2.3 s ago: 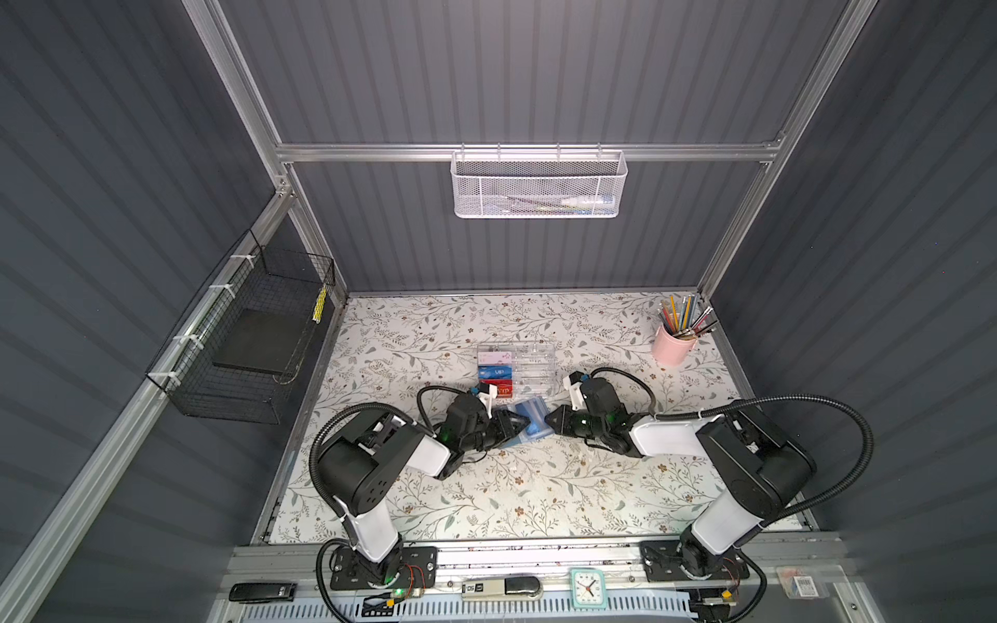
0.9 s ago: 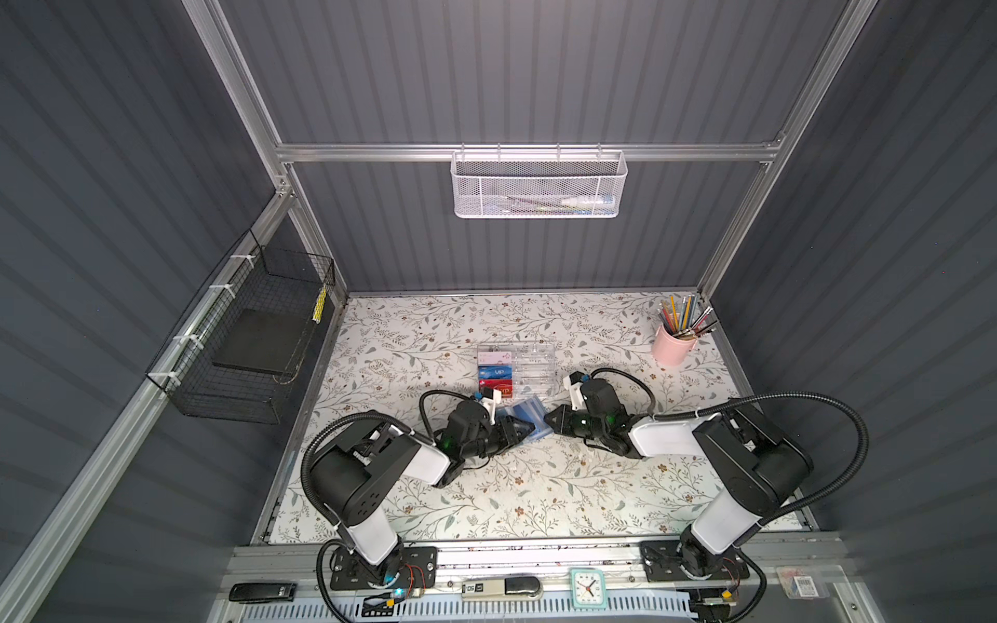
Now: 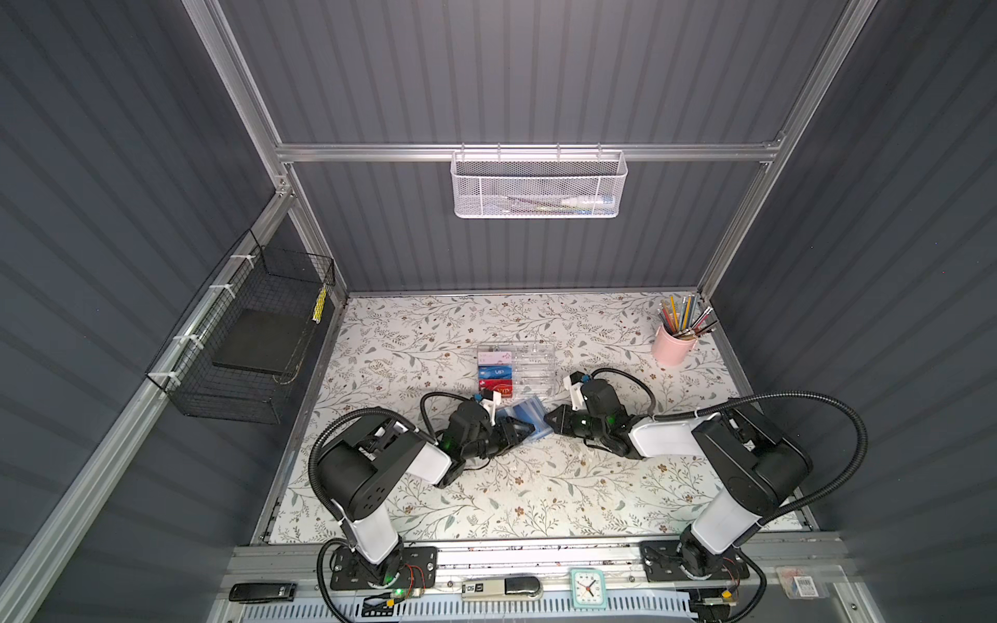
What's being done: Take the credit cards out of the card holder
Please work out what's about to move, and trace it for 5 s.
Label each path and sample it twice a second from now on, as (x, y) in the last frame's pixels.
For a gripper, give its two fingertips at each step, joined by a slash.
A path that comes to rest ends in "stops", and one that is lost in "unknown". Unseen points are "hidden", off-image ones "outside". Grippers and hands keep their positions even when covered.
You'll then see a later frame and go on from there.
robot's left gripper: (527, 434)/(535, 429) (528, 433)/(536, 427) (528, 430)/(535, 424) (527, 427)/(535, 421) (526, 423)/(534, 417) (525, 418)/(533, 412) (532, 405)/(538, 399) (519, 415)/(527, 409) (511, 422)/(521, 414) stops
robot's right gripper: (544, 420)/(547, 421) (545, 419)/(547, 420) (545, 418)/(547, 418) (545, 417)/(547, 418) (544, 416)/(546, 417) (543, 415)/(546, 416) (539, 418)/(542, 418) (542, 432)/(544, 432) (552, 441)/(556, 441) (547, 413)/(556, 414) (535, 409)/(544, 410)

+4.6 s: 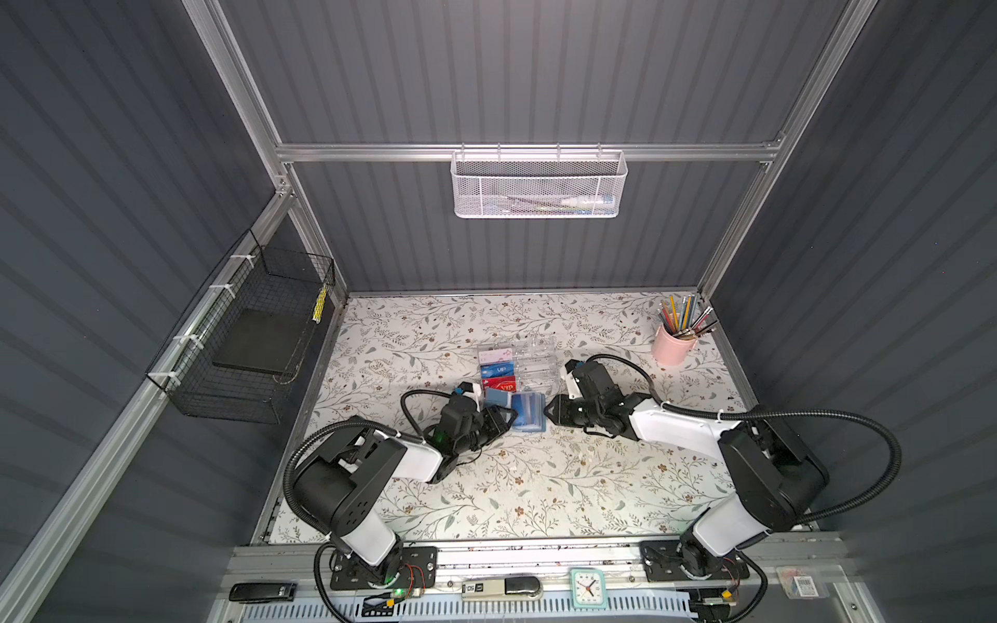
robot's right gripper: (544, 412)/(553, 413) (534, 409)/(542, 411) (530, 408)/(536, 409) (528, 406)/(534, 407) stops

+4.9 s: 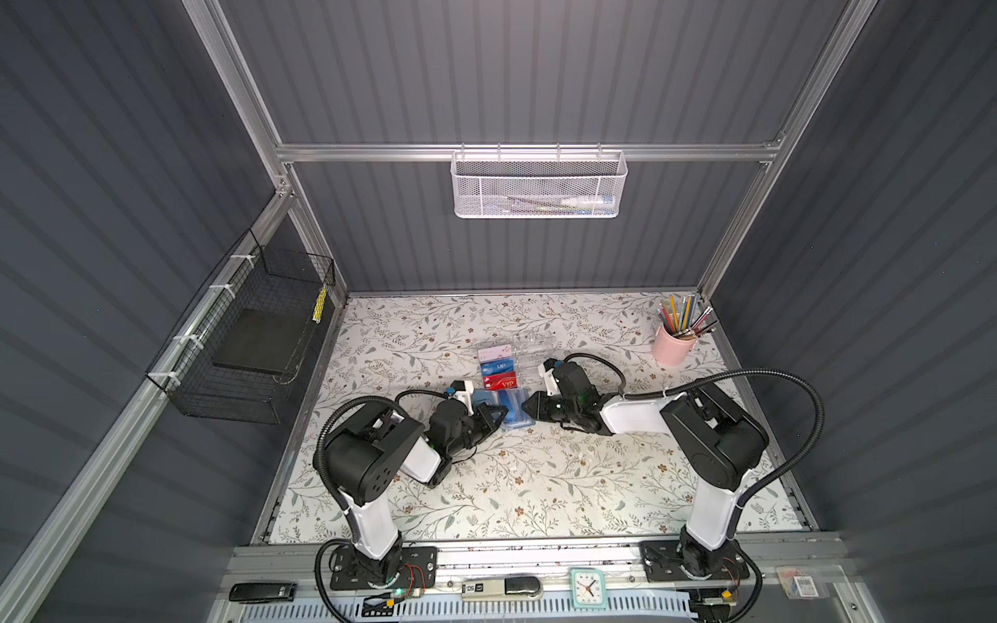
blue credit card: (516, 408) (514, 408) (506, 410) (497, 392) (492, 367) (523, 347) (532, 346) (532, 350) (539, 356) (550, 374) (550, 393)
robot's left gripper: (507, 410)/(508, 409) (506, 413)/(506, 412) (500, 414)/(501, 414) (496, 396)/(496, 396) (488, 371)/(488, 371) (522, 352)/(522, 352) (529, 355)/(530, 354) (529, 356)/(529, 355) (520, 371)/(531, 356) (504, 363)/(533, 347) (512, 384)/(541, 366)
robot's right gripper: (521, 409)/(527, 410) (521, 411)/(528, 412) (521, 417)/(529, 418) (531, 422)/(546, 423) (533, 394)/(563, 397) (539, 364)/(559, 375) (534, 353)/(543, 360) (539, 354)/(542, 357) (547, 362)/(548, 362) (557, 381)/(559, 381) (556, 398)/(558, 397)

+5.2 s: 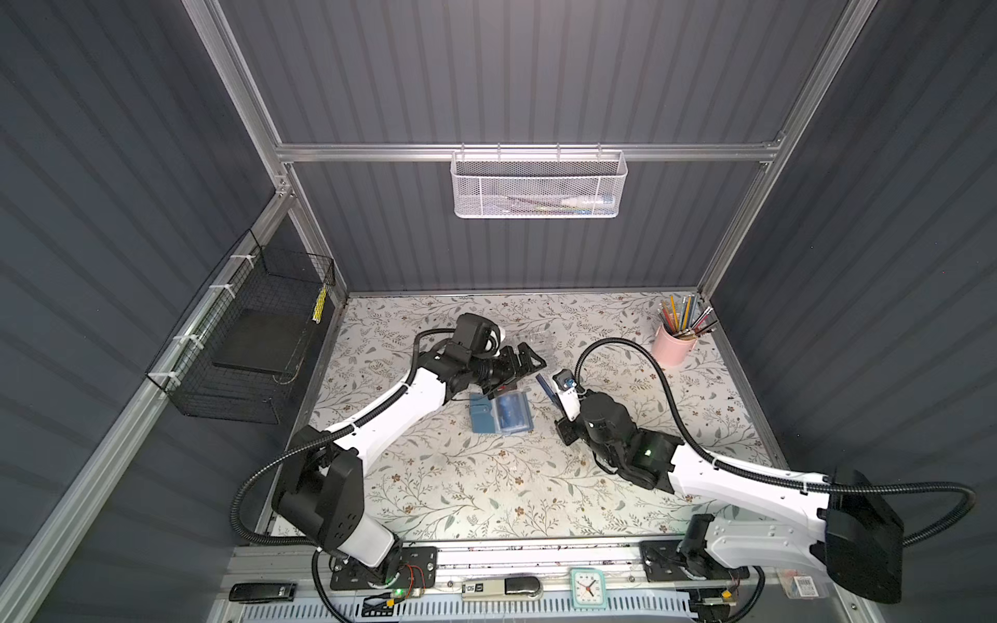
blue credit card: (548, 392) (551, 397) (550, 397) (549, 397) (547, 386) (545, 386) (519, 378) (505, 374) hidden hidden hidden
robot's left gripper: (517, 384)/(545, 365) (526, 384)/(549, 365) (537, 375)/(548, 365) (541, 374)/(545, 370) (542, 375)/(542, 375) (540, 381)/(541, 381) (525, 364)/(526, 364) (504, 345)/(504, 345) (494, 346)/(494, 347) (505, 359)/(505, 359) (511, 364)/(511, 364)
robot's right gripper: (554, 396)/(555, 395) (551, 396)/(552, 394) (552, 393)/(554, 392) (552, 394)/(553, 393) (552, 396)/(554, 394) (549, 399)/(564, 388) (578, 388)/(620, 373) (575, 399)/(613, 386) (572, 398)/(606, 385) (565, 401)/(596, 386) (566, 401)/(598, 387)

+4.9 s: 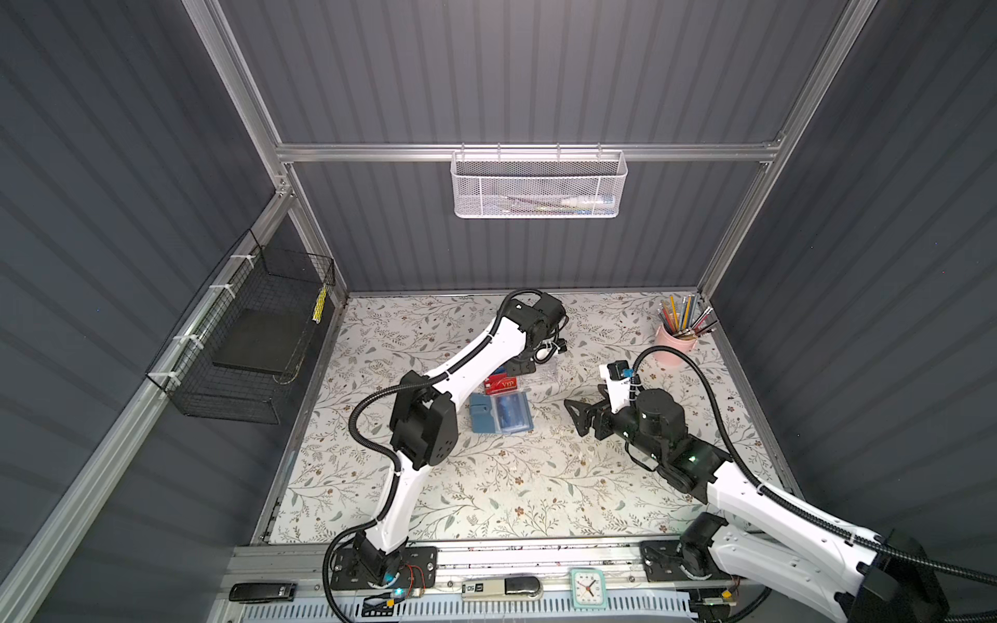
robot's left gripper: (510, 362)/(510, 362) (511, 362)/(512, 362) (511, 363)/(511, 364) (509, 363)/(509, 364) (510, 362)/(510, 363) (506, 365)/(506, 366) (504, 361)/(504, 362) (505, 359)/(505, 362) (509, 350)/(510, 358) (481, 301)/(503, 334) (434, 342)/(476, 353)
robot's right gripper: (566, 402)/(598, 387) (566, 401)/(599, 387) (566, 401)/(598, 387) (566, 401)/(598, 387) (566, 401)/(598, 387) (566, 401)/(598, 387) (565, 402)/(597, 388) (565, 402)/(597, 388) (565, 402)/(597, 388) (563, 404)/(595, 390) (522, 374)/(555, 356)

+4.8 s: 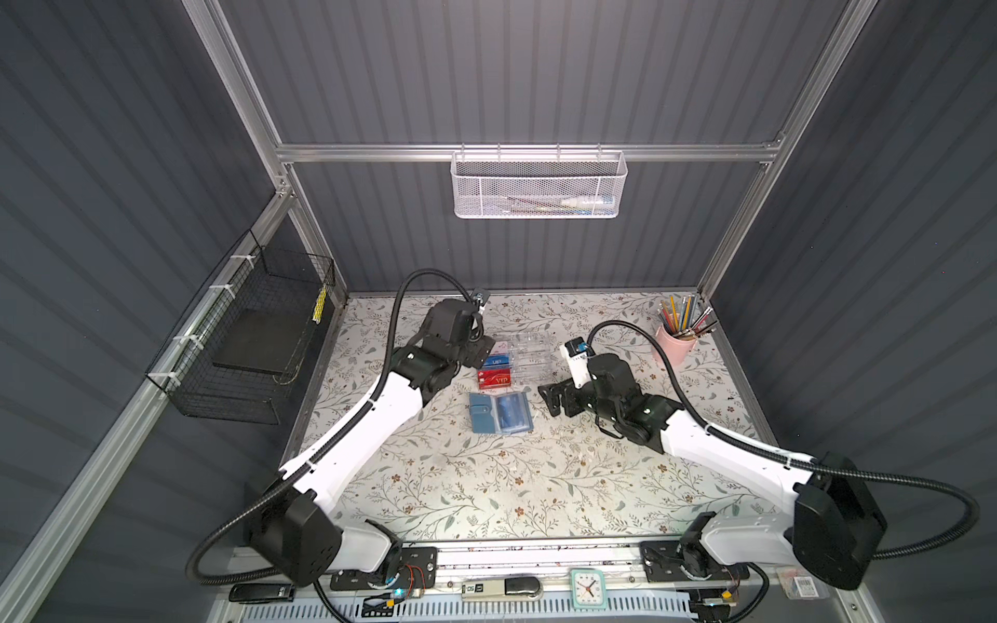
robot's left gripper: (444, 317)/(482, 338) (427, 371)/(466, 366) (450, 394)/(479, 382) (452, 399)/(479, 386) stops
robot's right gripper: (539, 389)/(573, 374) (509, 376)/(530, 357) (505, 375)/(515, 361) (506, 371)/(512, 363) (507, 368)/(509, 364) (502, 363)/(504, 359) (500, 368)/(503, 362) (498, 364)/(503, 356) (498, 363)/(505, 353) (494, 371)/(500, 362) (488, 381)/(491, 376)

